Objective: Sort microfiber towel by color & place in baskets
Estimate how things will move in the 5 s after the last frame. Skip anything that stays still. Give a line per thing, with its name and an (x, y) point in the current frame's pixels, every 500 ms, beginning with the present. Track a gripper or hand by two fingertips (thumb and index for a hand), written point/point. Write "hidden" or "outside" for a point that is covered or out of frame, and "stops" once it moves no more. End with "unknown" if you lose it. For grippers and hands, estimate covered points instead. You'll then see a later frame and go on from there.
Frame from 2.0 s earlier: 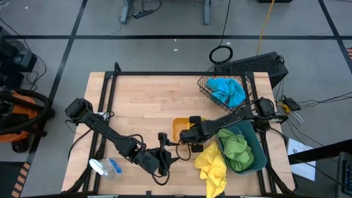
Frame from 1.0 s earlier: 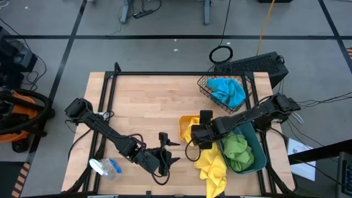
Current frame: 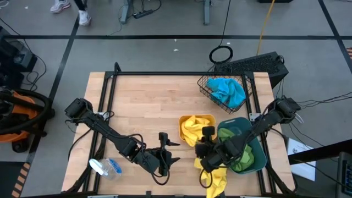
yellow microfiber towel: (196, 129) (196, 129) (196, 127) (196, 124) stops
human hand on the left: outside outside outside outside (62, 2)/(64, 8) (65, 1)/(68, 7) (72, 1)/(75, 5) (80, 0)/(82, 2) outside outside outside
robot's right gripper: (198, 144)/(198, 139) (195, 143)/(194, 136) (193, 138)/(193, 137) (193, 134)/(193, 134) (194, 125)/(194, 125) (194, 126)/(194, 126) (193, 130)/(193, 125) (200, 137)/(200, 130) (211, 158)/(211, 151) (215, 170)/(213, 163) (213, 176)/(210, 164)

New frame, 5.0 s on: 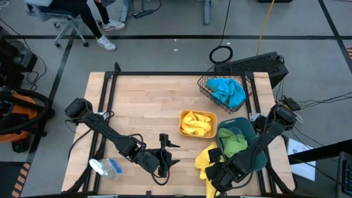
yellow microfiber towel: (212, 168) (212, 168) (211, 169) (210, 171) (210, 165) (213, 147) (217, 129) (210, 133) (202, 138) stops
robot's left gripper: (181, 147)/(180, 160) (181, 147)/(180, 160) (181, 147)/(180, 160) (182, 148)/(181, 161) (182, 148)/(181, 162) (182, 149)/(181, 162) (189, 152)/(188, 167) (192, 146)/(193, 161) (192, 145)/(193, 161) (195, 140)/(196, 155) (200, 140)/(201, 155)
robot's right gripper: (213, 176)/(210, 164) (212, 175)/(209, 163) (211, 173)/(209, 166) (209, 170)/(209, 169) (209, 169)/(209, 168) (210, 160)/(210, 159) (224, 132)/(224, 132) (218, 136)/(218, 135) (210, 140)/(210, 140) (201, 142)/(201, 142) (198, 144)/(198, 144)

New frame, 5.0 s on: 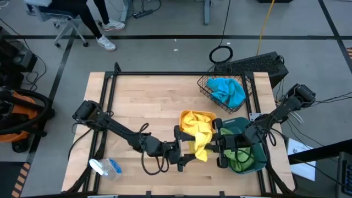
yellow microfiber towel: (200, 138) (201, 137) (199, 135) (196, 131) (198, 123) (200, 121) (200, 123) stops
robot's left gripper: (200, 140)/(201, 155) (202, 138)/(203, 152) (200, 140)/(201, 142) (196, 136)/(196, 137) (197, 121)/(197, 122) (199, 121)/(199, 123) (201, 125)/(201, 126) (200, 125)/(200, 129) (200, 124)/(199, 128) (200, 122)/(199, 133) (198, 121)/(198, 135)
robot's right gripper: (198, 144)/(198, 144) (199, 144)/(199, 143) (201, 140)/(202, 131) (206, 140)/(209, 129) (211, 144)/(215, 132) stops

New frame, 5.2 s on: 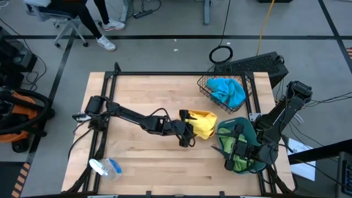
yellow microfiber towel: (201, 124) (201, 124) (200, 124) (199, 124) (197, 123) stops
robot's left gripper: (197, 119)/(197, 134) (201, 126)/(200, 133) (193, 121)/(193, 122) (190, 123)/(190, 123) (192, 122)/(192, 123) (190, 125)/(190, 125) (190, 125)/(190, 125) (187, 128)/(187, 128) (192, 131)/(192, 131) (194, 129)/(194, 129) (192, 127)/(192, 128)
robot's right gripper: (212, 146)/(215, 134) (212, 145)/(215, 134) (202, 131)/(202, 130) (203, 121)/(203, 121) (199, 119)/(199, 119) (199, 121)/(199, 121) (204, 126)/(204, 126) (201, 127)/(201, 127) (201, 127)/(201, 127) (204, 126)/(204, 126) (205, 126)/(205, 126)

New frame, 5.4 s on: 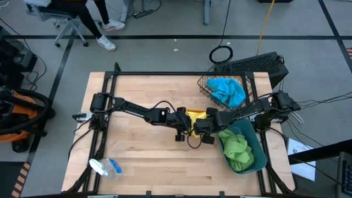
robot's left gripper: (190, 126)/(190, 126) (190, 126)/(190, 126) (185, 131)/(185, 131) (177, 127)/(177, 127) (167, 121)/(167, 122) (162, 120)/(162, 120) (159, 118)/(159, 119) (159, 119)/(159, 120) (150, 118)/(150, 118) (147, 119)/(147, 119) (146, 119)/(146, 119)
robot's right gripper: (206, 126)/(206, 126) (204, 128)/(204, 128) (209, 126)/(209, 126) (216, 127)/(216, 127) (219, 129)/(219, 129) (220, 131)/(220, 131) (221, 127)/(221, 127) (219, 123)/(219, 123) (220, 125)/(220, 125) (222, 123)/(222, 123) (224, 125)/(224, 125)

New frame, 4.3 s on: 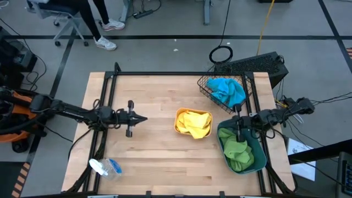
robot's left gripper: (148, 119)/(148, 119) (146, 119)/(146, 119) (146, 119)/(146, 119) (146, 118)/(146, 118) (145, 115)/(145, 115) (141, 117)/(141, 117) (138, 117)/(138, 117) stops

